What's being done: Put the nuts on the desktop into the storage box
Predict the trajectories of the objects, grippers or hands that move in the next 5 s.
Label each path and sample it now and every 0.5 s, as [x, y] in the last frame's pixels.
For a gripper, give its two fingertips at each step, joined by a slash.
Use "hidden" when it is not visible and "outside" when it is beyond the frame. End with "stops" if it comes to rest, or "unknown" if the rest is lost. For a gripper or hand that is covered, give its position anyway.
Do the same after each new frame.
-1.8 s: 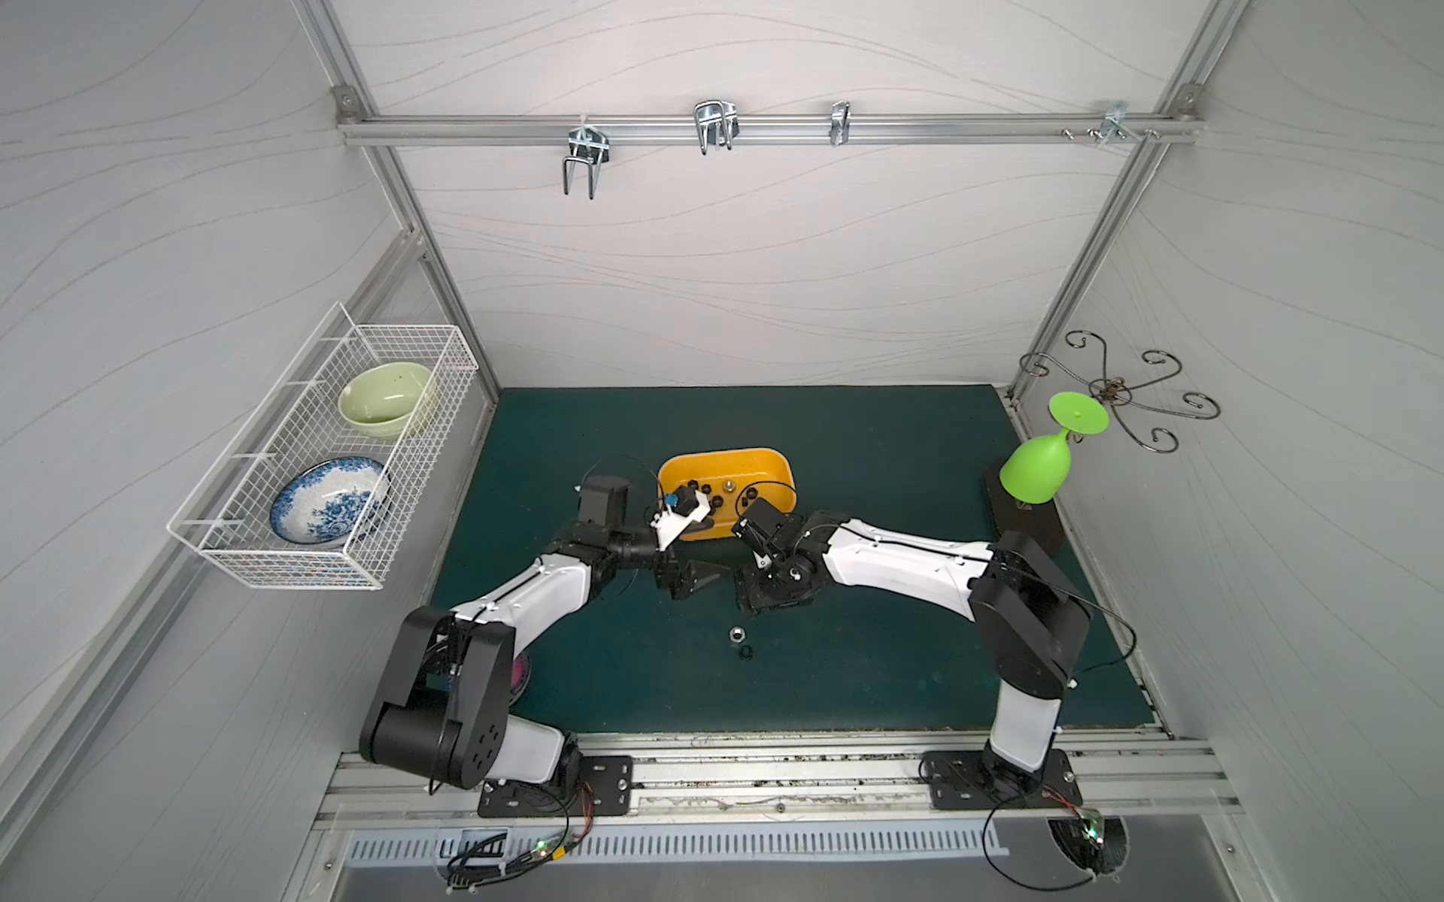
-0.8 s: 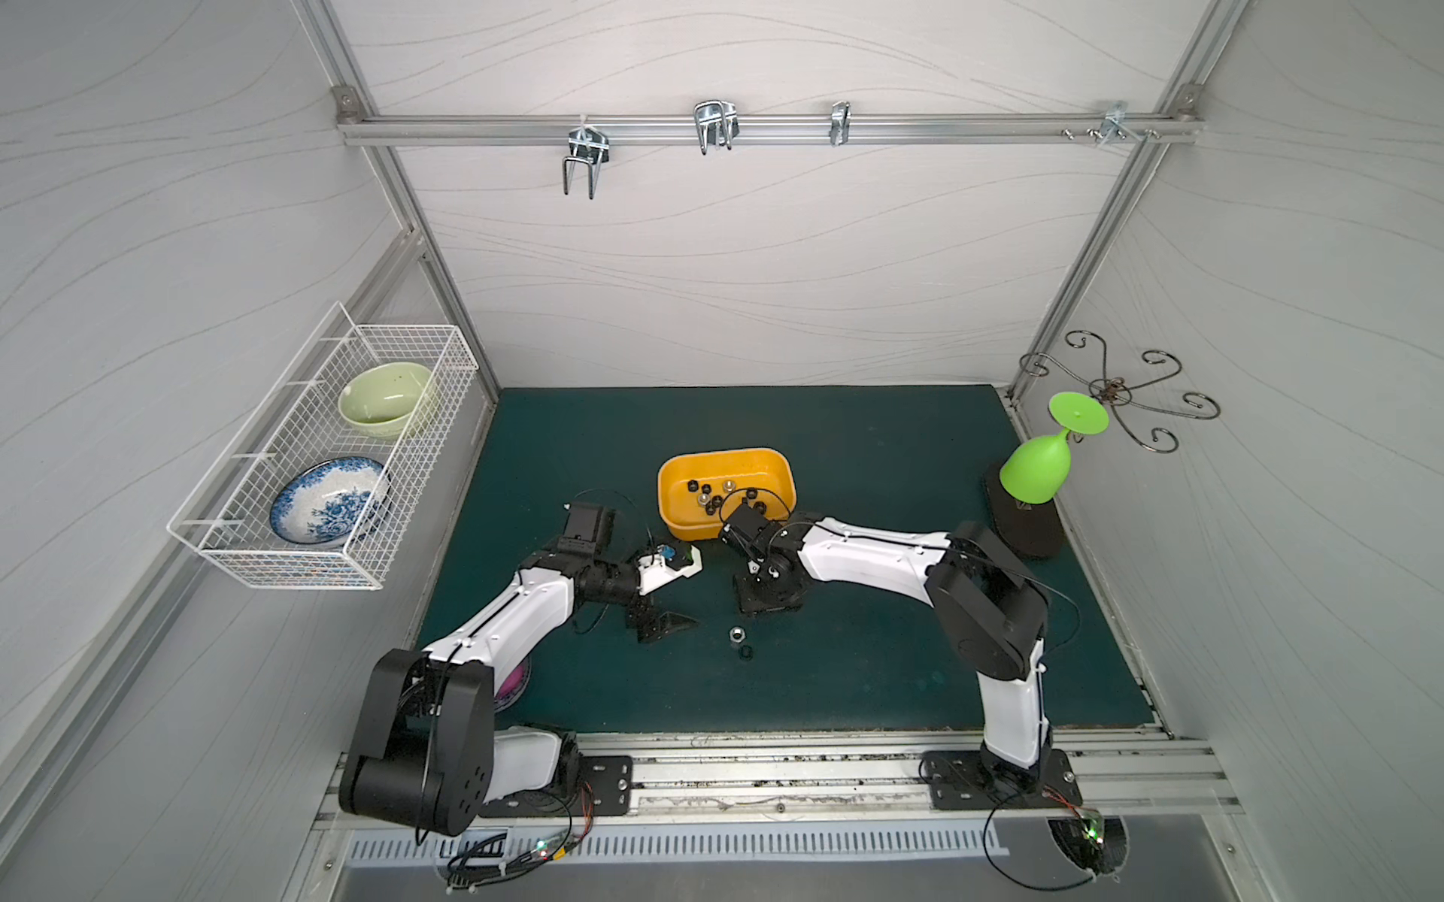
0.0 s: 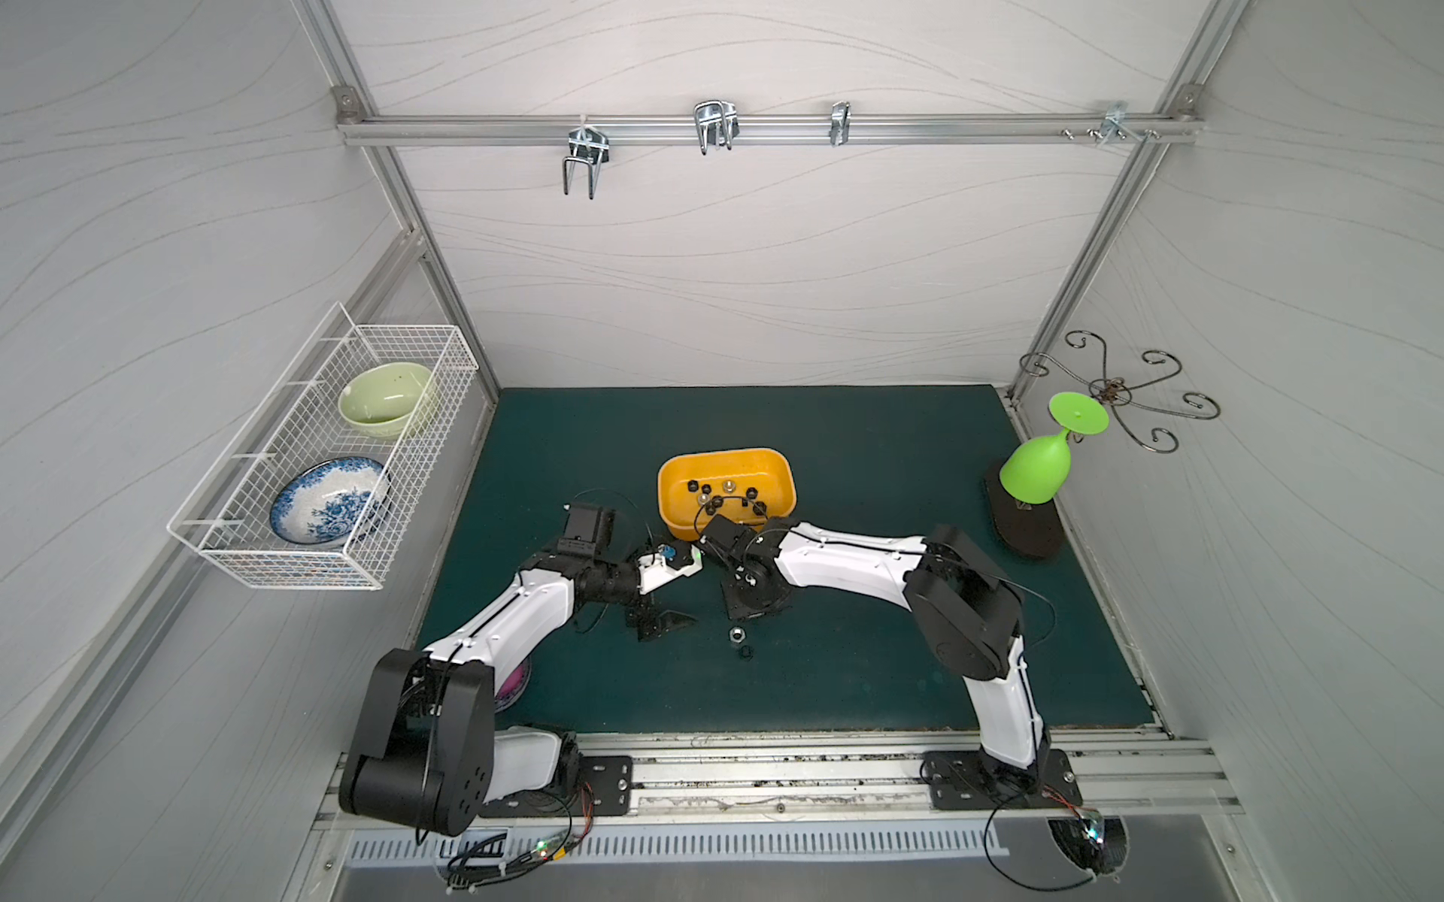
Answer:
left gripper: [695, 622]/[688, 613] [696, 611]/[691, 602] [707, 574]/[702, 565] [718, 528]/[713, 519] [722, 505]/[720, 496] [732, 500]/[731, 491] [733, 497]/[737, 488] [730, 497]/[736, 488] stops
right gripper: [729, 616]/[724, 600] [739, 599]/[734, 584] [754, 559]/[749, 543] [756, 519]/[751, 503] [763, 487]/[758, 471] [756, 482]/[752, 468] [750, 483]/[745, 469] stops

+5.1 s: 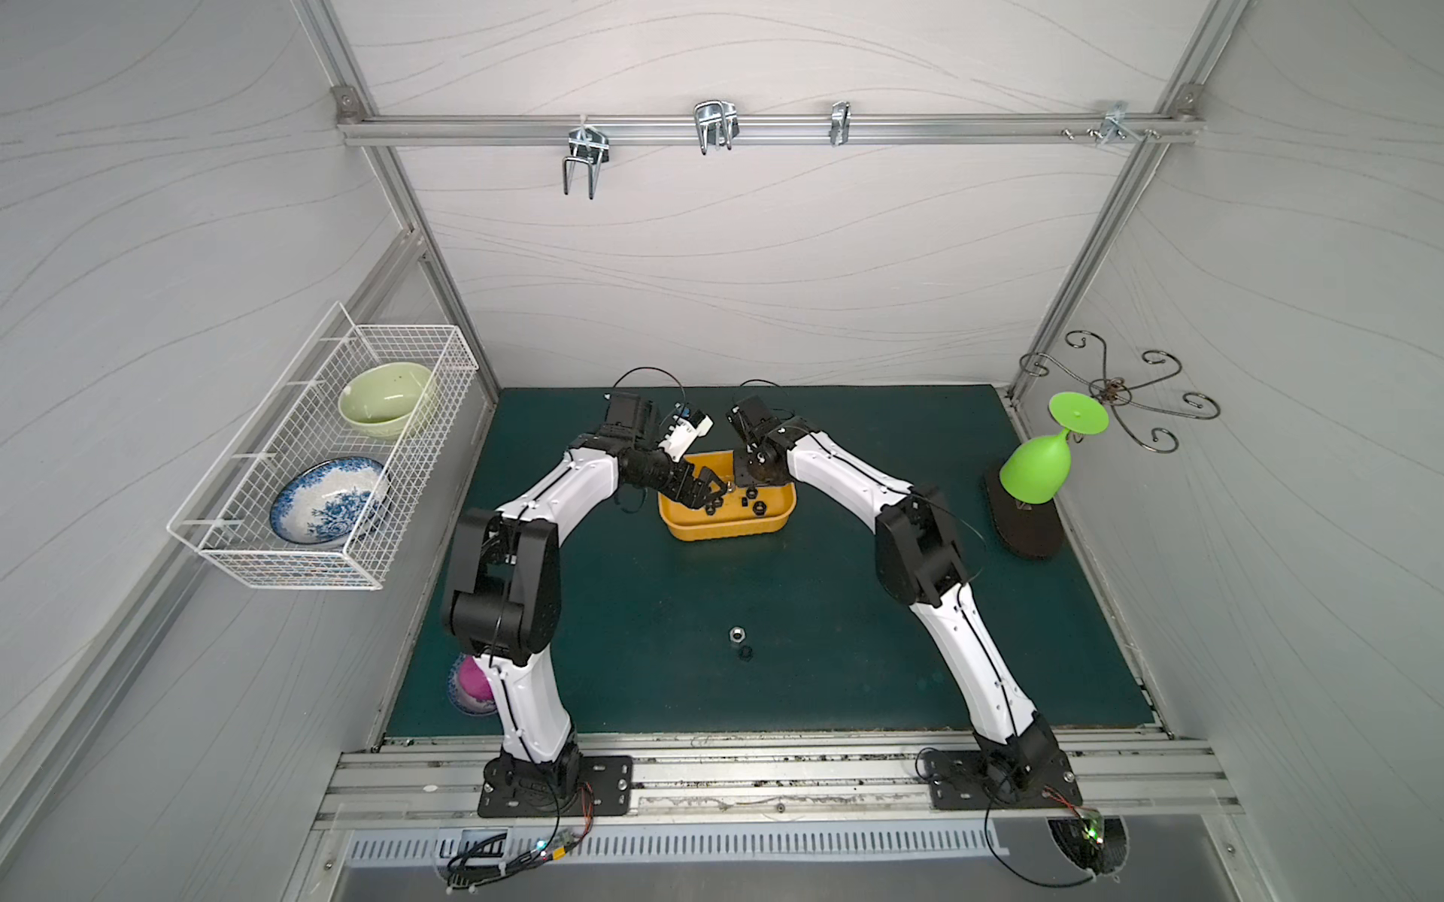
left gripper: [720, 498]/[729, 487] [704, 489]/[715, 476] [699, 501]/[713, 487] [688, 550]/[704, 539] [679, 593]/[699, 582] [692, 632]/[711, 625] [713, 655]/[733, 648] [729, 656]/[747, 645] [729, 652]/[745, 643] stops
right gripper: [754, 483]/[736, 474] [756, 446]/[740, 444] [787, 478]/[772, 446] [866, 609]/[805, 571] [839, 690]/[812, 600] [849, 701]/[828, 616] [857, 713]/[840, 628] [860, 717]/[844, 631] [853, 713]/[842, 631] [853, 710]/[842, 629] [835, 701]/[834, 628]

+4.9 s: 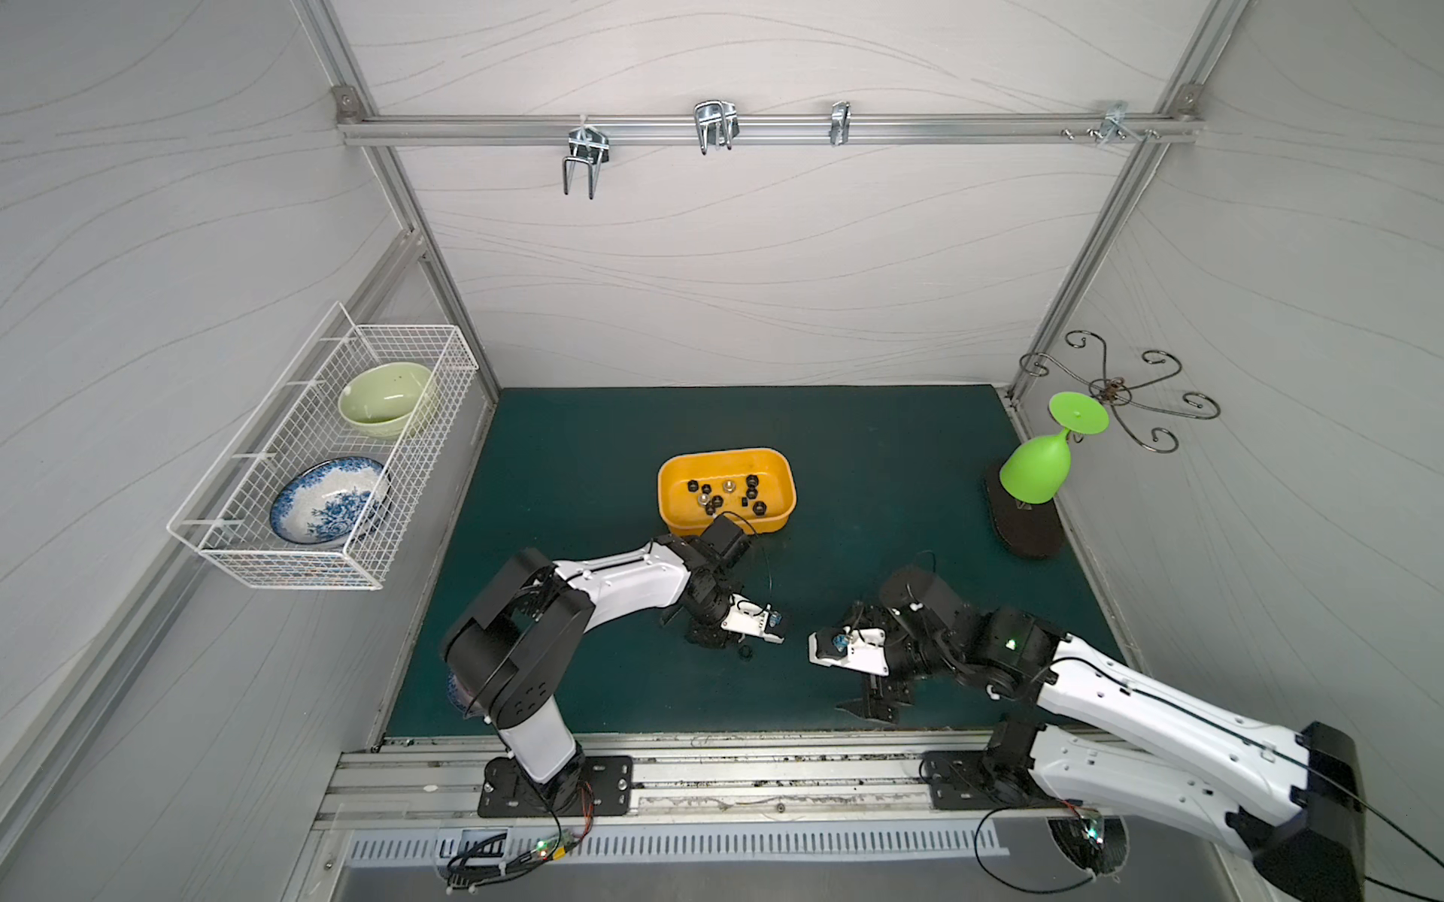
left gripper: [726, 647]/[742, 640] [733, 615]/[748, 608] [741, 580]/[754, 574] [744, 538]/[754, 531] [735, 501]/[744, 495] [730, 491]/[739, 484] [741, 490]/[750, 483] [754, 504]/[763, 498] stops
right gripper: [837, 706]/[835, 629] [825, 681]/[832, 625] [811, 645]/[828, 619] [793, 592]/[818, 606] [775, 563]/[799, 587] [755, 550]/[776, 577] [755, 546]/[775, 573] [760, 548]/[781, 576] [765, 549]/[785, 578] stops

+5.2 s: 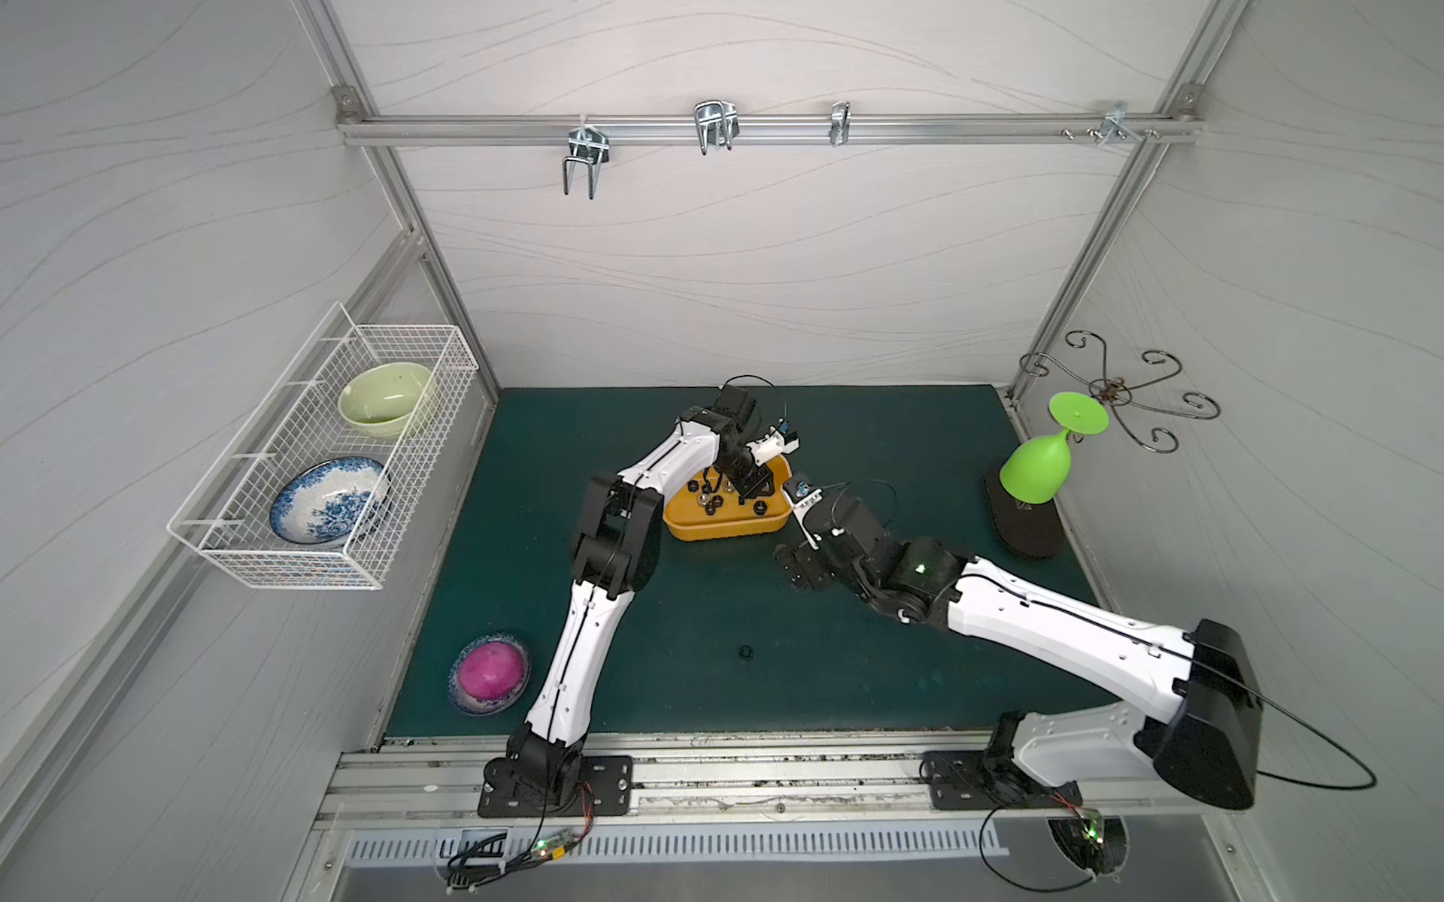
left gripper: [765, 498]/[774, 492] [765, 496]/[776, 489] [763, 494]/[781, 485] [763, 494]/[781, 485] [765, 487]/[783, 478] [759, 459]/[778, 446] [734, 477]/[750, 464] [699, 517]/[716, 503] [652, 552]/[672, 537] [638, 613]/[660, 599] [660, 650]/[662, 615]
right gripper: [774, 550]/[794, 582] [769, 546]/[790, 577] [769, 546]/[790, 580] [769, 546]/[790, 580] [772, 541]/[792, 575] [778, 554]/[806, 586] [776, 592]/[821, 621] [773, 623]/[823, 650] [766, 647]/[812, 668] [747, 653]/[790, 677] [751, 686]/[787, 709]

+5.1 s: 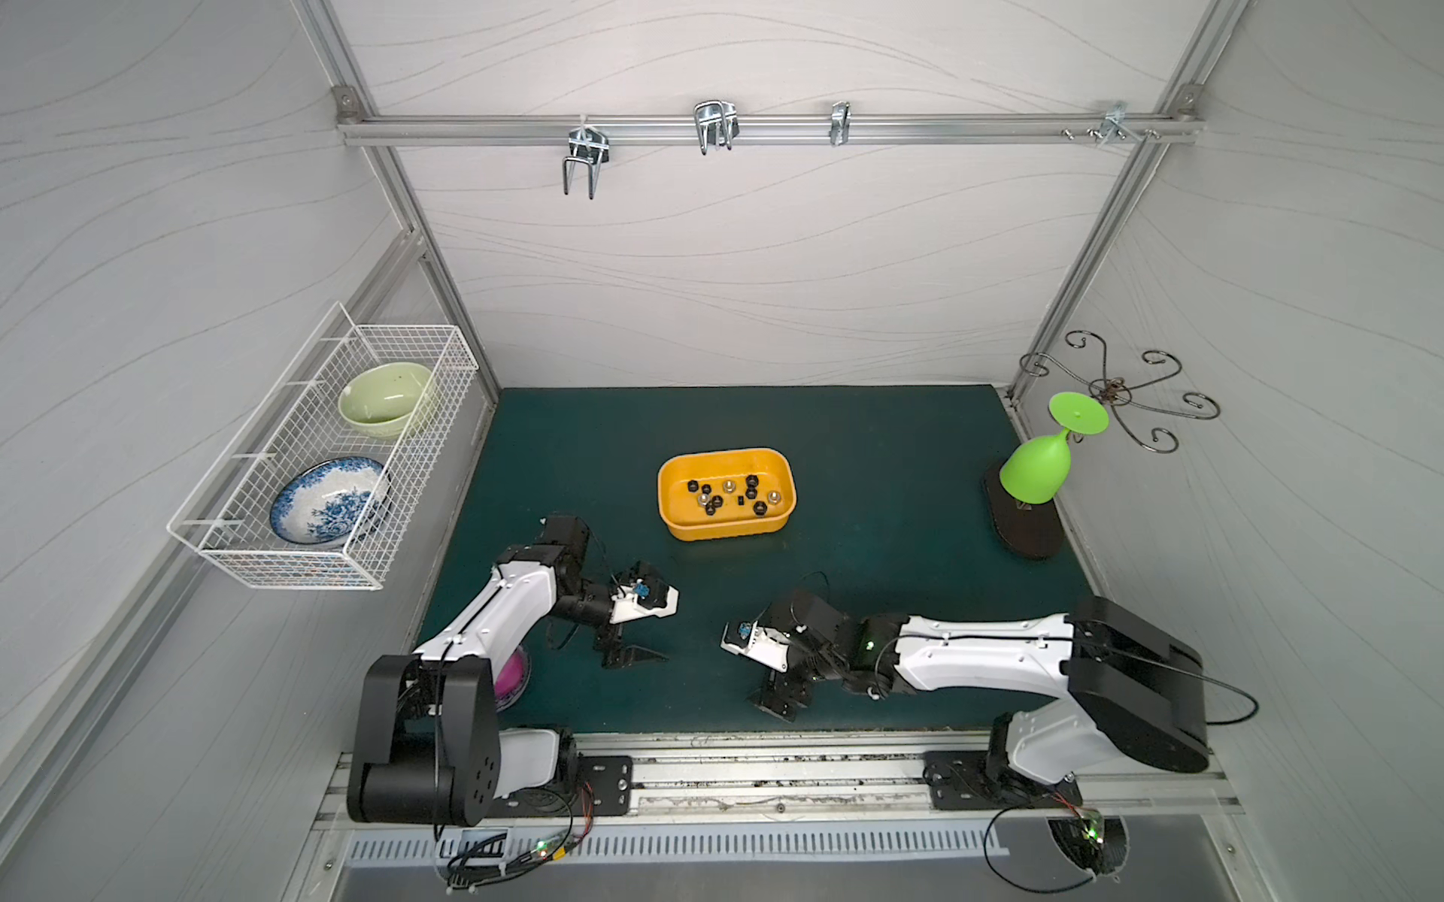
left gripper: [666, 656]/[663, 616] [672, 668]/[677, 626] [672, 672]/[679, 629] [672, 672]/[679, 629] [676, 668]/[682, 625] [683, 641]/[686, 602] [694, 599]/[695, 568] [708, 557]/[706, 533] [719, 521]/[717, 504] stops
right gripper: [754, 695]/[787, 717] [750, 687]/[787, 705] [744, 681]/[784, 698] [742, 661]/[772, 680] [743, 653]/[762, 668] [746, 631]/[764, 646] [748, 591]/[765, 605] [750, 546]/[766, 559] [751, 508]/[766, 519] [749, 498]/[763, 510] [747, 494]/[758, 505]

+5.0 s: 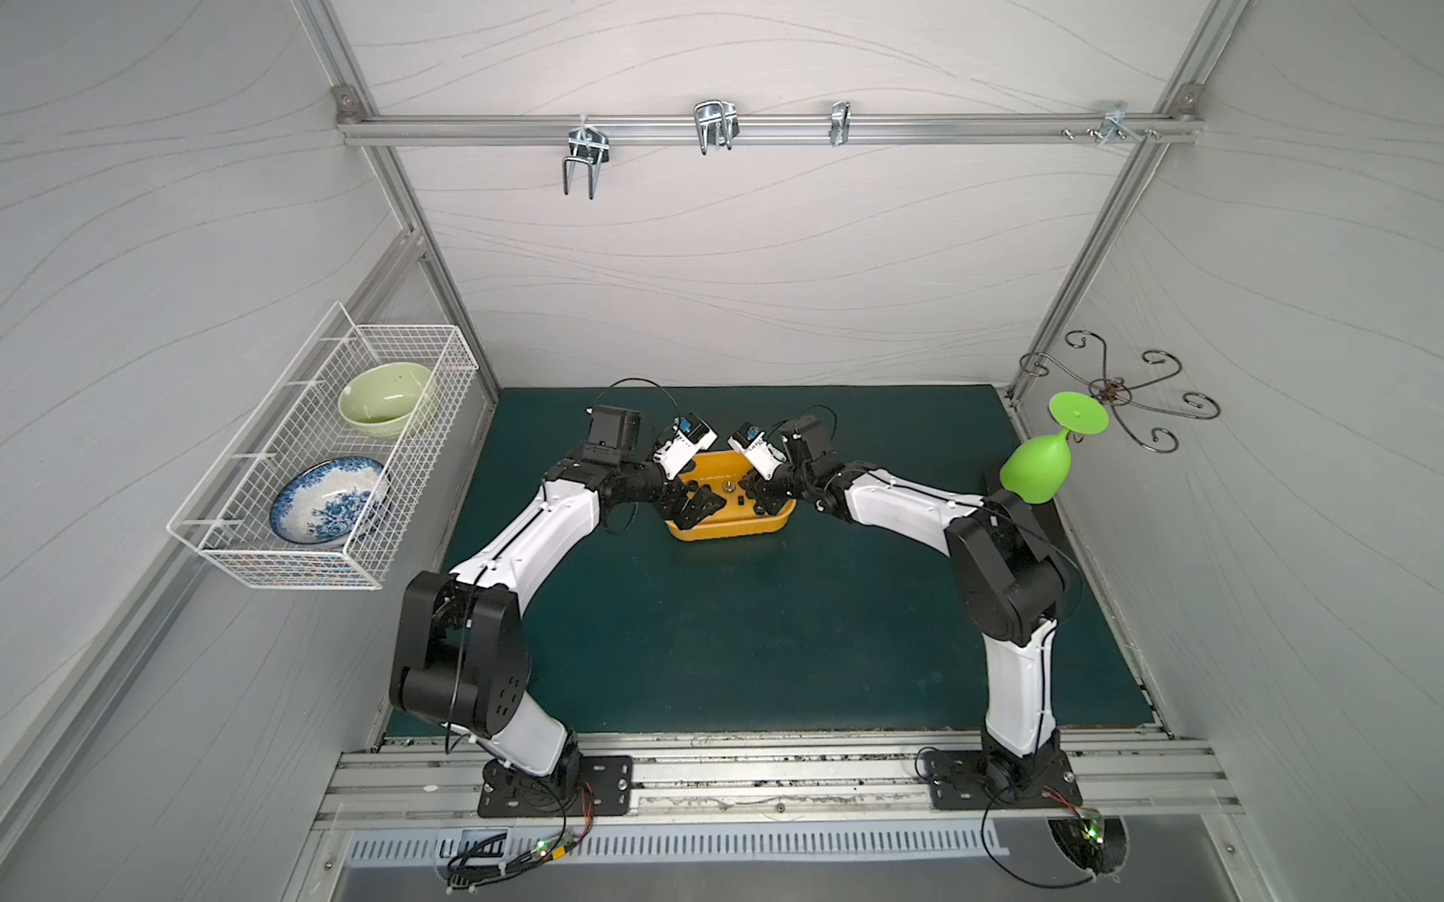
left gripper: [718, 512]/[726, 498] [714, 512]/[726, 498] [712, 512]/[723, 498] [711, 512]/[722, 498] [711, 512]/[722, 498] [689, 511]/[704, 492] [655, 518]/[670, 489] [631, 556]/[633, 521] [627, 569]/[627, 538] [625, 563]/[625, 532] [624, 556]/[624, 527]
right gripper: [747, 494]/[758, 505] [745, 489]/[756, 501] [740, 487]/[751, 499] [734, 489]/[747, 502] [730, 487]/[747, 505] [744, 465]/[764, 490] [792, 438]/[812, 475] [907, 463]/[913, 511] [925, 518]/[928, 554] [916, 515]/[919, 550] [906, 512]/[910, 546]

